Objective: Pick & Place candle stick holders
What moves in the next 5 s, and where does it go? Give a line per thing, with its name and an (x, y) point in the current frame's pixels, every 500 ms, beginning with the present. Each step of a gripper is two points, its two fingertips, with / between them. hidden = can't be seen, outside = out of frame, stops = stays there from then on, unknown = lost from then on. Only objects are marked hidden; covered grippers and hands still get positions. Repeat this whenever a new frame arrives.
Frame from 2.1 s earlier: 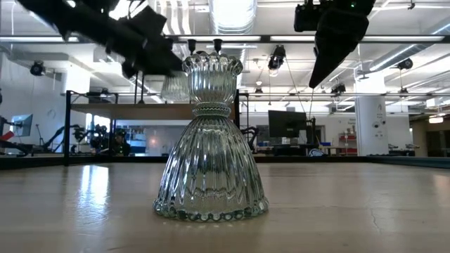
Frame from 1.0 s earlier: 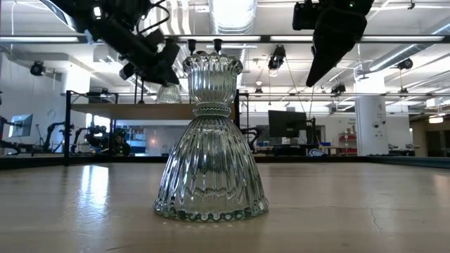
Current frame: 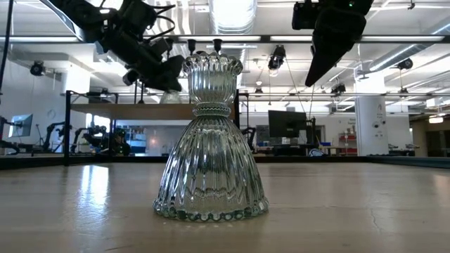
ribbed glass candlestick holder: (211, 139) (211, 139) (211, 139) (211, 139) (211, 139) (211, 139) (211, 139) (211, 139) (211, 139) (217, 139) (247, 139)
robot's left gripper: (170, 89)/(176, 89) (169, 90)/(175, 90) (169, 92)/(179, 91) (169, 82)/(178, 80) (169, 56)/(176, 49) (147, 17)/outside (116, 39)/(95, 17) (116, 85)/(86, 69) (147, 91)/(100, 75) (184, 75)/(136, 52) (218, 93)/(176, 72)
robot's right gripper: (308, 84)/(307, 86) (308, 84)/(307, 86) (308, 84)/(307, 86) (308, 84)/(307, 86) (308, 84)/(308, 86) (296, 57)/(295, 65) (267, 30)/(264, 40) (265, 48)/(262, 53) (281, 35)/(279, 40) (295, 33)/(292, 38) (291, 25)/(288, 30)

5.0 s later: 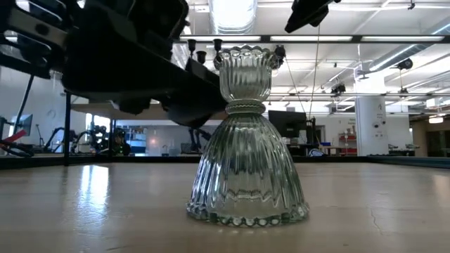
ribbed glass candlestick holder: (247, 139) (240, 139) (226, 138) (235, 130) (265, 131) (229, 96) (184, 75) (140, 59) (114, 63) (101, 78) (102, 84)
robot's left gripper: (218, 93)/(176, 72) (243, 105)/(197, 83) (244, 101)/(190, 75) (245, 87)/(207, 73) (277, 105)/(258, 96) (243, 86)/(236, 79) (174, 56)/(178, 52) (139, 45)/(144, 44) (115, 51)/(123, 50) (100, 66)/(108, 66) (99, 73)/(107, 73)
robot's right gripper: (291, 25)/(288, 30) (291, 25)/(288, 30) (291, 26)/(288, 31) (291, 26)/(289, 31) (292, 26)/(289, 32) (297, 36)/(294, 40) (296, 34)/(293, 39) (296, 37)/(293, 42) (296, 37)/(293, 42) (295, 39)/(293, 44) (290, 42)/(288, 46)

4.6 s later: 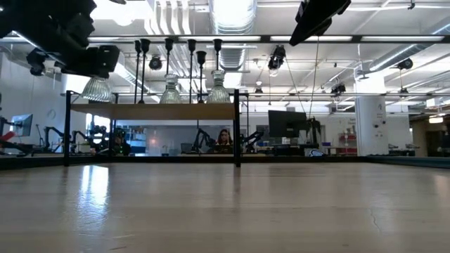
ribbed glass candlestick holder: (99, 82) (103, 84) (106, 87) stops
robot's left gripper: (98, 69)/(106, 70) (99, 73)/(108, 73) (108, 82)/(115, 82) (106, 82)/(115, 83) (105, 82)/(114, 82) (103, 80)/(115, 81) (101, 79)/(118, 79) (103, 69)/(123, 67) (126, 26)/(136, 15) outside outside
robot's right gripper: (295, 40)/(292, 44) (290, 43)/(288, 46) (290, 44)/(288, 47) (292, 50)/(290, 53) (295, 56)/(293, 59) (295, 56)/(293, 59) (295, 55)/(293, 59) (295, 55)/(293, 59) (296, 53)/(294, 57) (295, 38)/(294, 42) (288, 20)/(287, 22)

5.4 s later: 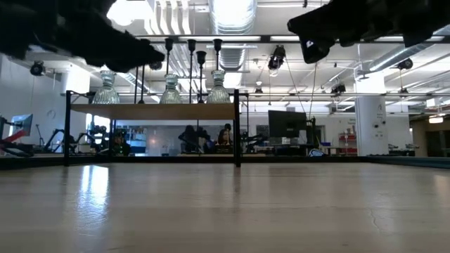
robot's left gripper: (162, 50)/(151, 42) (164, 92)/(162, 91) (162, 104)/(162, 104) (168, 133)/(168, 133) (166, 141)/(165, 141) (163, 143)/(163, 142) (167, 116)/(166, 115) (153, 54)/(152, 52) (114, 22)/(112, 20) (98, 43)/(96, 42) (107, 64)/(106, 64)
robot's right gripper: (288, 28)/(288, 28) (286, 59)/(286, 59) (301, 54)/(301, 54) (296, 87)/(296, 87) (288, 101)/(288, 101) (288, 119)/(288, 119) (249, 137)/(249, 137) (292, 111)/(292, 111) stops

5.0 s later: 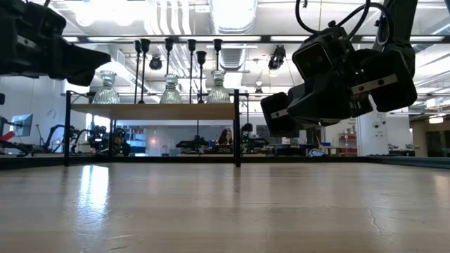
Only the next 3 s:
robot's right gripper: (292, 111)/(291, 111) (292, 111)/(291, 111) (301, 46)/(301, 47) (328, 28)/(328, 29) (348, 36)/(348, 36) (359, 39)/(359, 39) (355, 53)/(355, 53)

